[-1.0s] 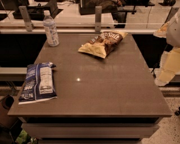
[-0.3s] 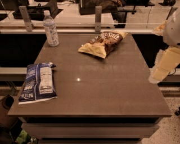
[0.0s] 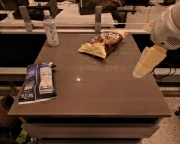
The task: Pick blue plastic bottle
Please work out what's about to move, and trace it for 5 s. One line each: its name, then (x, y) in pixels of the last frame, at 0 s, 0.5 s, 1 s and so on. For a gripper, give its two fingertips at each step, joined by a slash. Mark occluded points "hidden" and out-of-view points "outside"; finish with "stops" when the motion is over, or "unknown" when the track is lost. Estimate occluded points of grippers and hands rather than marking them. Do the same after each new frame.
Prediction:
robot gripper: (136, 75)/(143, 28) (115, 64)/(128, 21) (99, 56)/(114, 17) (87, 52)/(104, 16) (81, 50)/(100, 18) (75, 49)/(96, 19) (66, 47)/(88, 20) (51, 46)/(74, 24) (41, 46)/(63, 26) (44, 43)/(65, 24) (48, 40)/(68, 23)

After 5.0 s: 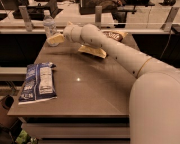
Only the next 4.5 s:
clear plastic water bottle: (51, 30) (51, 30) (50, 30) (50, 30) (49, 30) (44, 30) (44, 30) (43, 30) (44, 29) (47, 22)
robot gripper: (48, 40)/(68, 23) (47, 37)/(69, 20) (44, 35)/(65, 20) (39, 34)/(59, 21) (34, 33)/(53, 21) (37, 31)/(47, 23) (37, 30)/(47, 23) (36, 30)/(46, 23) (37, 29)/(47, 22) (39, 22)/(50, 15)

